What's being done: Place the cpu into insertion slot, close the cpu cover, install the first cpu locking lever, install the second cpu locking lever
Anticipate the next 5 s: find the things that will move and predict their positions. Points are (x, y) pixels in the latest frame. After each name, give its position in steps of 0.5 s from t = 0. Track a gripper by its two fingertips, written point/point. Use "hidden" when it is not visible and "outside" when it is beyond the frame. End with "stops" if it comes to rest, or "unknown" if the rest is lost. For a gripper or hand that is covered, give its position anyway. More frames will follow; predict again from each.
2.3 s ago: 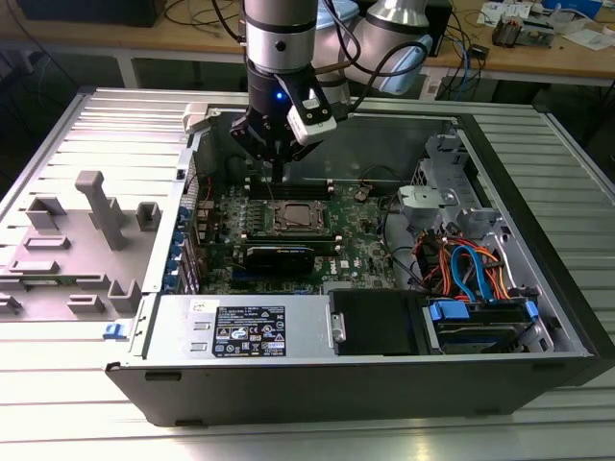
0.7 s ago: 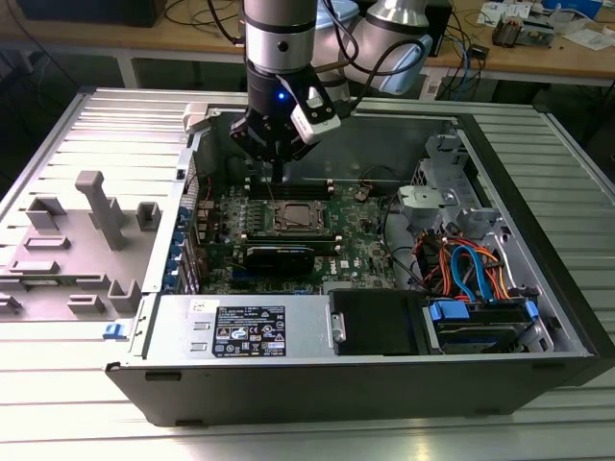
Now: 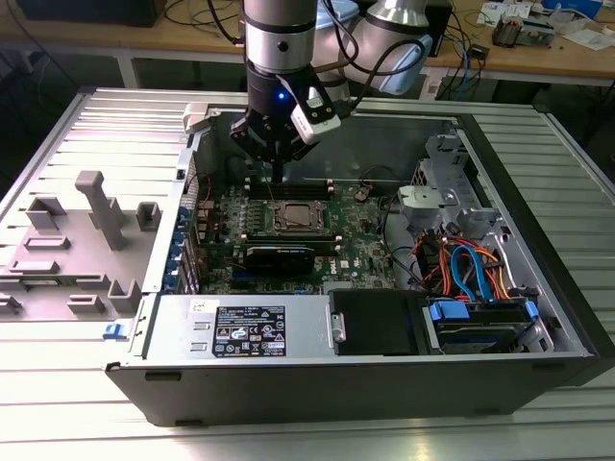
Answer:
gripper: (278, 179)/(277, 179) (277, 180)/(276, 180) (276, 180)/(275, 180) (272, 181)/(272, 181) (267, 181)/(267, 181) (261, 182)/(261, 182) (259, 183)/(259, 183) stops

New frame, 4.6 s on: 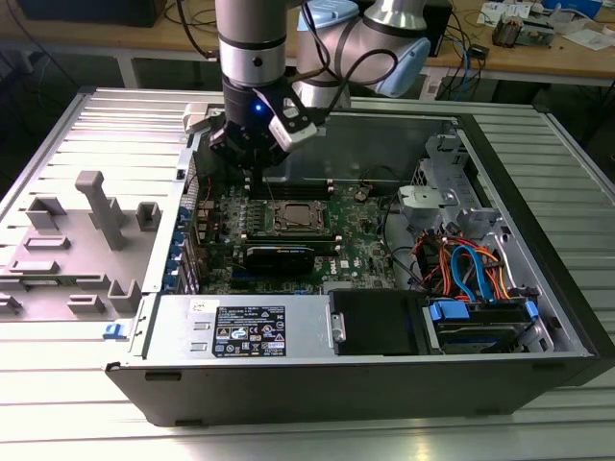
metal cpu locking lever: (269, 185) (269, 185) (269, 185) (269, 185) (269, 185) (269, 185) (269, 185) (276, 187) (288, 190) stops
gripper: (258, 185)/(257, 185) (257, 184)/(257, 184) (257, 182)/(257, 182) (257, 181)/(257, 181) (259, 180)/(259, 180) (260, 180)/(260, 180) (256, 179)/(255, 179) (263, 177)/(263, 177) (275, 177)/(275, 177) stops

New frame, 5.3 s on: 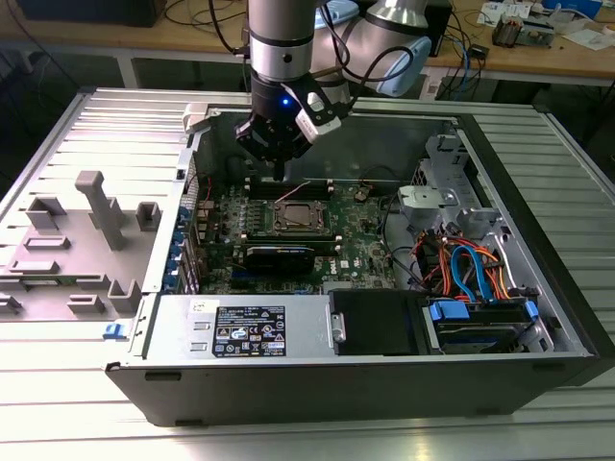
gripper: (278, 177)/(278, 177) (279, 177)/(279, 177) (282, 179)/(282, 179) (284, 180)/(284, 180) (284, 181)/(284, 181) (284, 181)/(284, 182) (284, 182)/(284, 182) (285, 186)/(285, 186) stops

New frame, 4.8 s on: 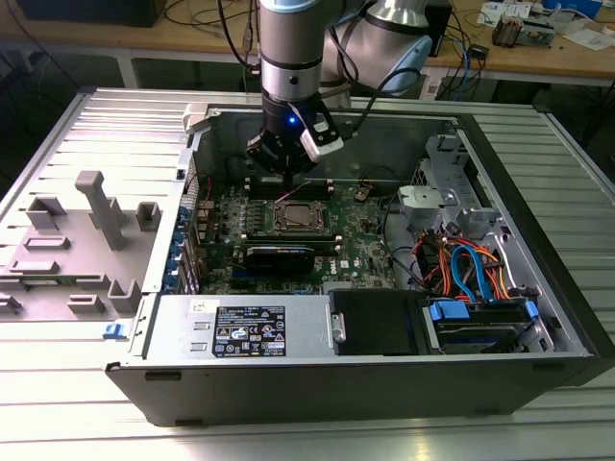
gripper: (288, 188)/(287, 188) (289, 189)/(289, 189) (290, 188)/(290, 188) (292, 188)/(292, 188) (294, 189)/(293, 189) (296, 189)/(295, 189) (297, 190)/(297, 190) (301, 191)/(300, 191) (303, 191)/(303, 191) (306, 193)/(306, 193) (307, 195)/(307, 195)

